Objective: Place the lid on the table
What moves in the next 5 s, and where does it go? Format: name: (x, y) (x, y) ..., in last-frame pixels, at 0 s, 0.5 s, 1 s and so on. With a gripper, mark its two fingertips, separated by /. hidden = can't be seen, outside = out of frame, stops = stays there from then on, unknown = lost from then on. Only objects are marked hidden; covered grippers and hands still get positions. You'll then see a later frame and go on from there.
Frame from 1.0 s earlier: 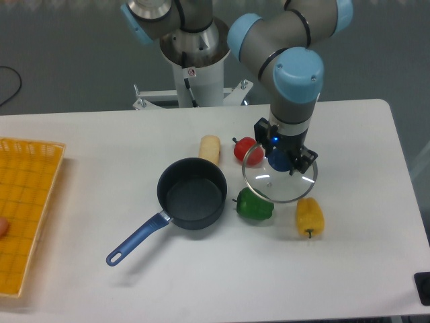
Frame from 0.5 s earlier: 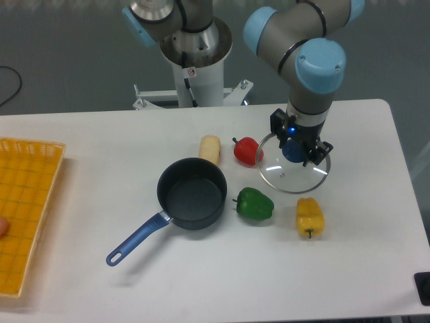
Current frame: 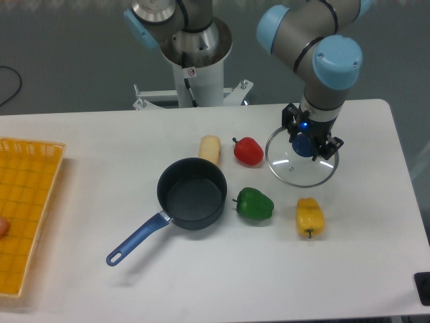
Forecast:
glass lid with blue knob: (302, 157) (309, 154) (317, 157) (329, 168) (336, 175) (337, 174) (337, 175) (337, 176) stops
gripper: (312, 156)/(295, 142) (320, 153)/(303, 139) (329, 159)/(312, 145) (339, 171)/(323, 156) (346, 178)/(332, 163) (346, 176)/(332, 162) (347, 177)/(333, 162) (347, 178)/(333, 163) stops

